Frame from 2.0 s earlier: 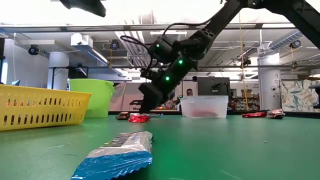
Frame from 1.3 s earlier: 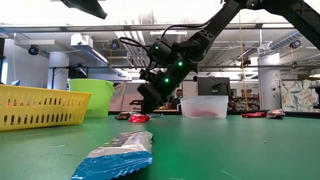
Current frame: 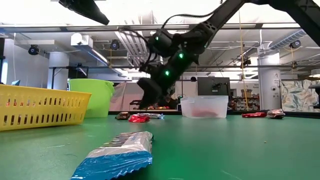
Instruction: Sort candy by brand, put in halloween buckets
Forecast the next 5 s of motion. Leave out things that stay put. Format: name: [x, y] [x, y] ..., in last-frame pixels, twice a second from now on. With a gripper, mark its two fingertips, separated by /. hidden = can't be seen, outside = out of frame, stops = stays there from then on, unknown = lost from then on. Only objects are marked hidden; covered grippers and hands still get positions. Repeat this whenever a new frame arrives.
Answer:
white and blue Hershey's bar: [150, 116] [151, 116] [175, 118] [197, 120] [199, 120] [199, 120] [198, 119] [199, 115] [200, 112] [198, 101] [196, 90]
robot's left gripper: [108, 23]/[108, 23] [107, 24]/[108, 24] [108, 26]/[108, 26] [126, 43]/[123, 44] [169, 60]/[168, 60] [183, 103]/[183, 103] [181, 120]/[181, 120] [181, 125]/[181, 125] [181, 120]/[181, 120] [180, 111]/[180, 111] [179, 80]/[179, 80]
robot's right gripper: [140, 106]/[143, 106] [153, 115]/[157, 113] [180, 130]/[179, 130] [198, 106]/[197, 107] [213, 94]/[212, 95] [218, 101]/[217, 101] [207, 124]/[207, 120] [201, 121]/[201, 119] [201, 121]/[201, 119] [201, 119]/[201, 119] [197, 95]/[197, 95]

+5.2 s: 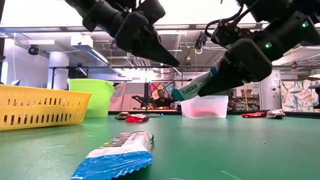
white and blue Hershey's bar: [195, 86] [185, 69] [168, 65] hidden hidden hidden hidden hidden hidden hidden hidden
robot's left gripper: [178, 65]/[177, 64] [181, 73]/[180, 73] [175, 76]/[175, 76] [113, 67]/[113, 68] [95, 81]/[96, 82] [94, 79]/[95, 79] [114, 43]/[115, 41] [110, 31]/[111, 29] stops
robot's right gripper: [199, 92]/[199, 92] [184, 74]/[184, 74] [182, 69]/[183, 70] [188, 53]/[192, 58] [188, 56]/[192, 61] [190, 63]/[196, 69] [221, 67]/[230, 68] [258, 85]/[269, 82] [264, 108]/[278, 105] [268, 119]/[282, 118] [272, 116]/[274, 116]

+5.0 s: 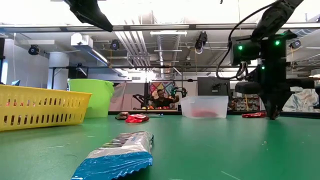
brown PayDay bar: [273, 112] [235, 82] [187, 46] [166, 48] [163, 48] [155, 53] [64, 58] [14, 77] [17, 85] hidden hidden
robot's left gripper: [112, 31]/[112, 29] [126, 27]/[123, 20] [145, 29]/[143, 18] [165, 39]/[165, 26] [160, 43]/[160, 39] [150, 43]/[150, 42] [59, 43]/[58, 42] [23, 75]/[20, 74] [30, 81]/[19, 77] [36, 67]/[23, 61] [69, 48]/[62, 45]
robot's right gripper: [272, 116]/[274, 116] [240, 84]/[240, 84] [188, 52]/[188, 52] [165, 55]/[165, 54] [164, 54]/[164, 54] [165, 50]/[166, 50] [166, 47]/[169, 48] [166, 47]/[169, 48] [165, 47]/[170, 50] [158, 52]/[165, 56] [133, 58]/[146, 66]

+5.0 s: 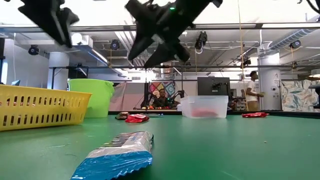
red candy bar: [137, 118] [137, 118] [138, 118] [152, 98] [166, 77] [183, 63] [197, 81] [201, 99] [202, 112] stops
robot's left gripper: [69, 48]/[62, 45] [80, 20]/[75, 18] [74, 21]/[68, 20] [75, 23]/[70, 21] [76, 23]/[71, 22] [81, 18]/[77, 16] [84, 15]/[81, 13] [85, 14]/[83, 11] [88, 12]/[87, 9] [91, 4]/[92, 3] [90, 5]/[91, 4]
robot's right gripper: [133, 58]/[146, 66] [129, 95]/[149, 97] [130, 117]/[151, 118] [139, 119]/[145, 119] [145, 99]/[149, 99] [181, 62]/[184, 61] [196, 88]/[198, 88] [196, 92]/[201, 91] [172, 83]/[176, 84] [154, 92]/[155, 92] [149, 107]/[151, 106]

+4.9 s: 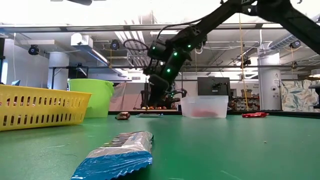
white and blue Hershey's bar: [150, 116] [150, 116] [149, 115] [148, 104] [144, 77] [126, 46] [110, 29] [108, 33] [103, 44] [90, 76] [90, 86]
robot's left gripper: [90, 4]/[91, 3] [90, 6]/[91, 6] [90, 7]/[90, 7] [90, 7]/[91, 7] [90, 23]/[86, 22] [104, 25]/[97, 22] [115, 28]/[110, 27] [113, 25]/[113, 25] [100, 42]/[101, 42] [91, 68]/[91, 68] [91, 78]/[92, 78]
robot's right gripper: [149, 104]/[151, 104] [150, 113]/[152, 112] [153, 116]/[154, 116] [153, 107]/[153, 108] [153, 72]/[152, 76] [138, 41]/[135, 47] [127, 28]/[124, 34] [129, 24]/[123, 39] [147, 40]/[149, 49] [166, 61]/[168, 67] [170, 74]/[173, 80]

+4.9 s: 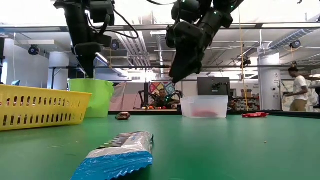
red candy bar: [255, 115] [255, 115] [255, 115] [255, 115] [255, 115] [261, 116] [277, 117] [280, 118] [280, 118] [274, 117] [266, 110]
robot's left gripper: [91, 77]/[91, 77] [94, 71]/[96, 72] [113, 42]/[114, 40] [112, 36]/[113, 36] [114, 34]/[116, 33] [115, 34]/[116, 33] [115, 34]/[116, 33] [115, 33]/[116, 33] stops
robot's right gripper: [171, 74]/[174, 81] [170, 72]/[174, 79] [219, 90]/[222, 91] [240, 93]/[245, 90] [254, 107]/[258, 104] [245, 115]/[254, 113] [257, 116]/[266, 115] [272, 97]/[269, 98] [289, 113]/[281, 111] [291, 121]/[282, 119] [268, 105]/[268, 105]

